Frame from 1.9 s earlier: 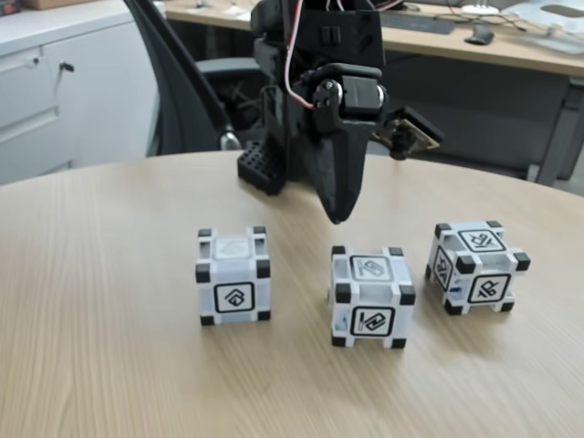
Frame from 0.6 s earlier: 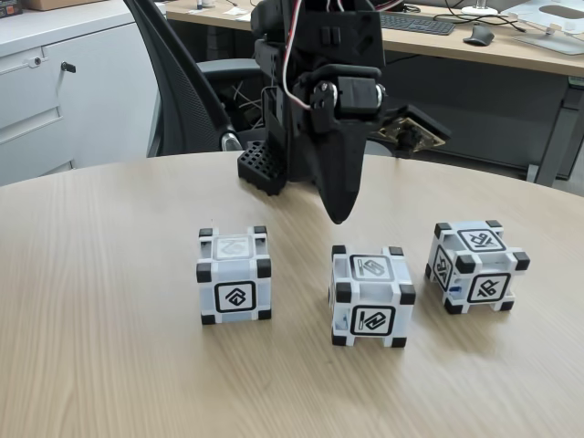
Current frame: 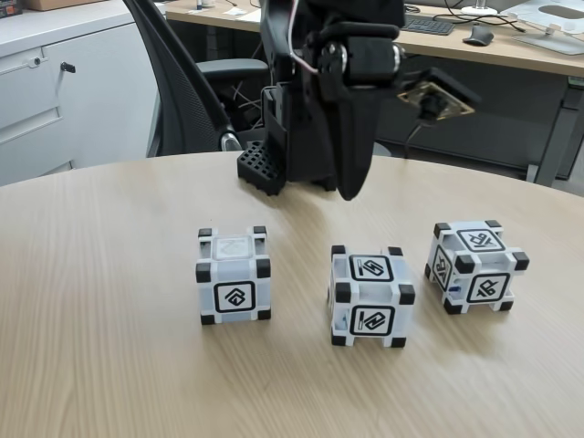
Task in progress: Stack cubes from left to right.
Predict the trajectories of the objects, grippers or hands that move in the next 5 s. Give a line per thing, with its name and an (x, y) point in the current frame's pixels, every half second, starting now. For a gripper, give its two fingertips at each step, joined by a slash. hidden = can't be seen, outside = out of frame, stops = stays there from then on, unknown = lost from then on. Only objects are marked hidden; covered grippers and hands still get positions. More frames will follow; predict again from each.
white cube with black corners and crossed symbol: (476, 266) (476, 266) (476, 266) (476, 266) (476, 266) (476, 266) (476, 266) (484, 258) (510, 199) (442, 164) (306, 168)
gripper: (352, 204)/(352, 204) (380, 239)/(380, 239) (458, 220)/(458, 220) (477, 217)/(511, 239) (442, 201)/(488, 247) (423, 223)/(461, 289) (431, 254)/(468, 318) (439, 267)/(470, 311) (495, 224)/(553, 245) (434, 190)/(491, 194) (265, 196)/(279, 208)

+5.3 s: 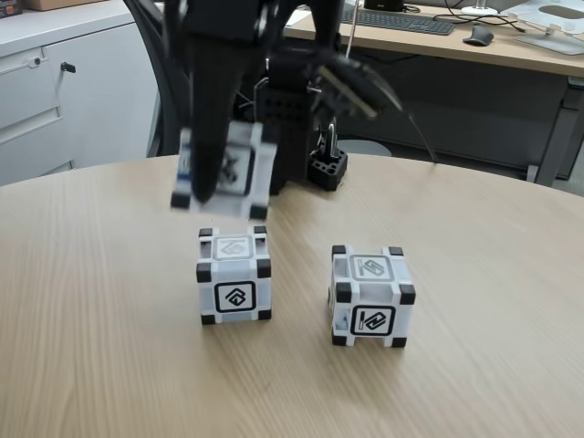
white cube with black corners and crossed symbol: (224, 171) (231, 179) (238, 188) (245, 197) (227, 222) stops
white cube with black corners and paperclip symbol: (370, 295) (370, 295) (370, 295) (370, 295) (370, 295) (370, 295) (370, 295) (370, 295) (369, 293) (368, 290) (367, 279)
gripper: (204, 194)/(199, 211) (206, 228)/(198, 262) (227, 206)/(223, 245) (228, 204)/(227, 243) (227, 202)/(228, 252) (247, 203)/(245, 264) (330, 207)/(356, 270) (358, 202)/(397, 272) (363, 219)/(413, 301) (348, 245)/(372, 347) (356, 281)/(366, 327)

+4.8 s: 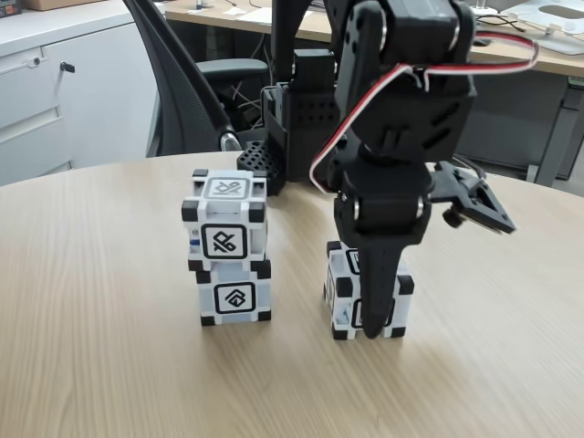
white cube with black corners and paperclip symbol: (367, 288) (366, 265) (365, 242) (369, 201) (376, 149) (359, 120) (331, 116) (293, 113) (245, 108) (236, 107) (236, 107)
gripper: (350, 263)/(363, 336) (356, 282)/(368, 327) (352, 240)/(364, 282) (354, 196)/(373, 228) (356, 165)/(382, 185) (354, 141)/(386, 147) (321, 142)/(348, 149) (263, 139)/(276, 147) (226, 133)/(230, 142) stops

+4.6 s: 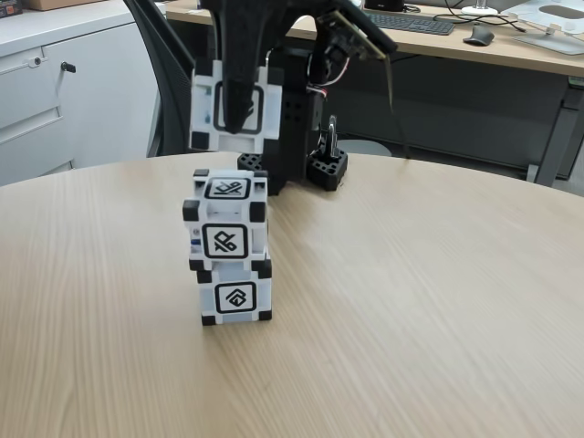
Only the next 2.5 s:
white cube with black corners and paperclip symbol: (236, 107) (236, 107) (231, 152) (230, 149) (230, 155) (231, 154)

